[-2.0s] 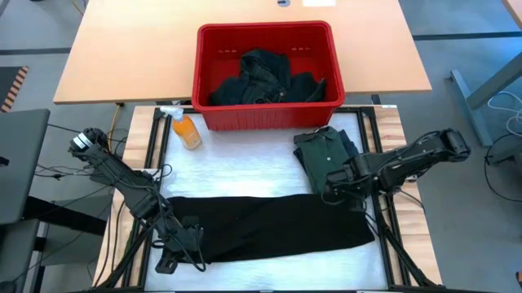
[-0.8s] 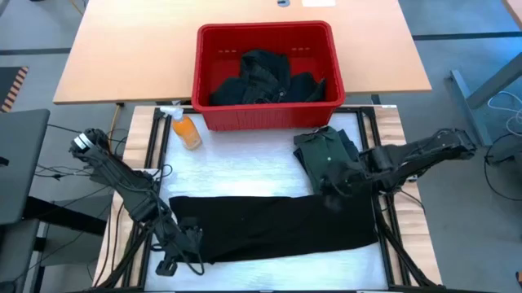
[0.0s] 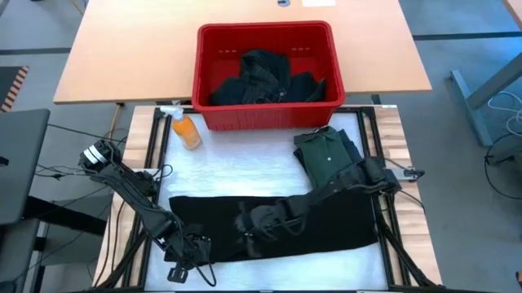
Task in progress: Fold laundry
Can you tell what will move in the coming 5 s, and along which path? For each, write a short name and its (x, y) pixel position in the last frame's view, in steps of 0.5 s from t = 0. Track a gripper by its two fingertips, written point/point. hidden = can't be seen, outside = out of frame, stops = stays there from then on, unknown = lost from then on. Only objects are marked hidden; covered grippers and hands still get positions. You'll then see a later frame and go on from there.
left gripper: (195, 248)/(197, 242) (195, 248)/(197, 242) (195, 247)/(197, 241) (197, 246)/(198, 239) (198, 244)/(200, 237) (199, 240)/(201, 233) (200, 236)/(201, 227) (193, 236)/(194, 228) (180, 236)/(181, 228) (173, 235)/(175, 229) (173, 236)/(174, 230)
right gripper: (245, 243)/(242, 231) (236, 244)/(234, 232) (232, 244)/(230, 232) (236, 243)/(234, 230) (240, 241)/(238, 228) (243, 235)/(243, 223) (246, 227)/(247, 217) (246, 224)/(247, 214) (250, 230)/(251, 221) (254, 236)/(254, 230) (255, 237)/(255, 232)

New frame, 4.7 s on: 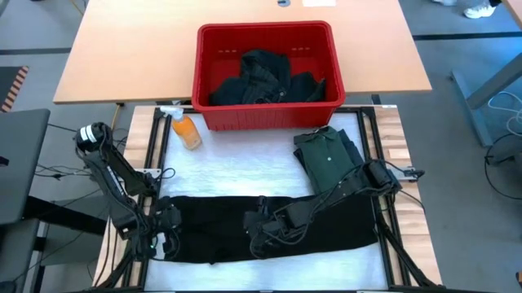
left gripper: (174, 234)/(175, 230) (173, 236)/(174, 230) (172, 238)/(173, 230) (176, 234)/(177, 225) (186, 222)/(189, 212) (193, 215)/(197, 205) (193, 214)/(197, 207) (193, 210)/(195, 207) (192, 206)/(193, 203) (201, 227)/(201, 217) (194, 234)/(195, 225)

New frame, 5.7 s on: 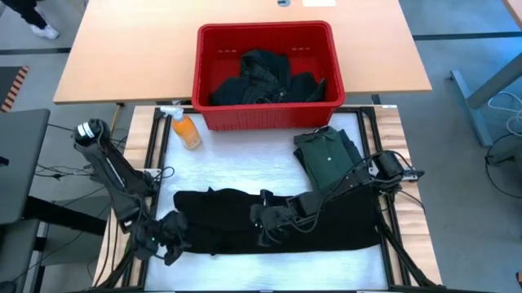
left gripper: (184, 244)/(187, 237) (180, 248)/(185, 237) (181, 248)/(187, 237) (182, 249)/(187, 238) (183, 247)/(187, 238) (187, 246)/(191, 237) (191, 249)/(195, 239) (194, 255)/(199, 243) (197, 253)/(202, 242) stops
right gripper: (259, 231)/(259, 226) (259, 231)/(259, 226) (259, 231)/(259, 226) (259, 231)/(259, 226) (259, 231)/(259, 226) (259, 232)/(259, 226) (260, 236)/(259, 229) (261, 243)/(260, 233) (262, 244)/(261, 234) (261, 245)/(260, 235) (259, 250)/(257, 239)

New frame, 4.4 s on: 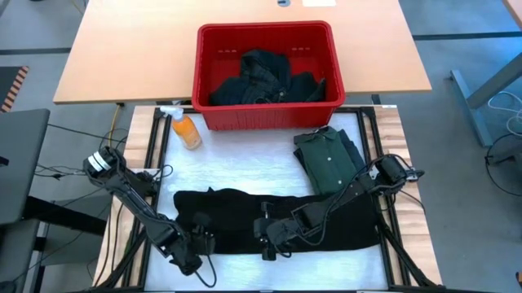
left gripper: (199, 251)/(202, 239) (199, 250)/(202, 239) (194, 250)/(198, 239) (184, 252)/(190, 240) (188, 250)/(193, 240) (190, 249)/(193, 243) (191, 248)/(193, 244) (188, 252)/(190, 248) (185, 253)/(189, 246) (182, 252)/(187, 243) (181, 250)/(184, 239)
right gripper: (262, 244)/(261, 234) (260, 249)/(257, 238) (257, 253)/(253, 241) (253, 251)/(250, 240) (253, 250)/(251, 241) (253, 248)/(251, 243) (253, 248)/(251, 244) (251, 250)/(249, 245) (250, 250)/(249, 245) (253, 248)/(251, 242) (257, 245)/(255, 237)

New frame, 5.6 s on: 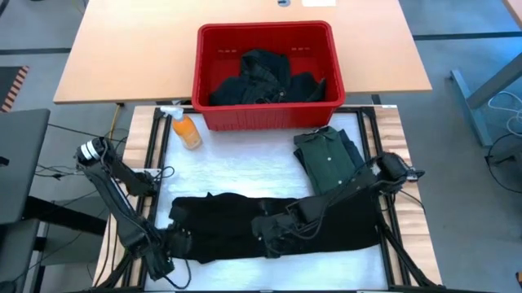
black pants: (274, 226) (274, 226) (273, 226) (252, 233) (246, 230) (248, 230) (248, 230) (248, 227) (249, 223) (256, 225) (271, 228)
left gripper: (179, 247)/(181, 235) (206, 240)/(207, 231) (232, 234)/(233, 230) (212, 239)/(214, 235) (207, 234)/(209, 230) (209, 234)/(210, 230) (209, 234)/(210, 230) (209, 231)/(211, 227) (216, 230)/(217, 225) (238, 235)/(240, 230) (273, 244)/(275, 239)
right gripper: (262, 242)/(260, 231) (305, 240)/(306, 228) (348, 240)/(352, 226) (352, 234)/(356, 220) (344, 231)/(348, 217) (347, 230)/(351, 216) (343, 232)/(347, 219) (341, 230)/(344, 222) (345, 228)/(346, 224) (353, 225)/(354, 221) (352, 213)/(353, 209)

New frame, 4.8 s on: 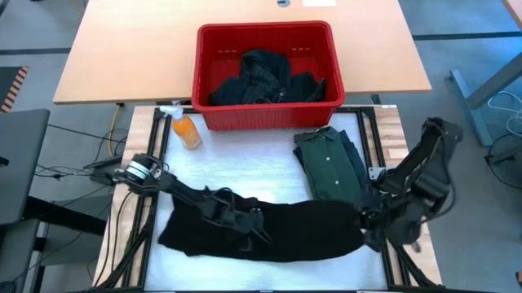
black pants: (263, 228) (282, 229) (275, 230) (262, 231) (254, 232) (245, 230) stops
left gripper: (258, 240)/(259, 235) (297, 250)/(299, 244) (274, 232)/(277, 224) (204, 204)/(205, 195) (193, 177)/(193, 172) (198, 184)/(198, 179) (212, 209)/(213, 203) (232, 242)/(235, 232) (219, 255)/(222, 244) (206, 250)/(207, 239) (216, 220)/(218, 210)
right gripper: (359, 221)/(360, 217) (343, 200)/(343, 196) (321, 207)/(320, 203) (277, 215)/(277, 211) (242, 218)/(242, 214) (245, 219)/(244, 211) (270, 230)/(268, 219) (282, 246)/(282, 236) (285, 243)/(285, 237) stops

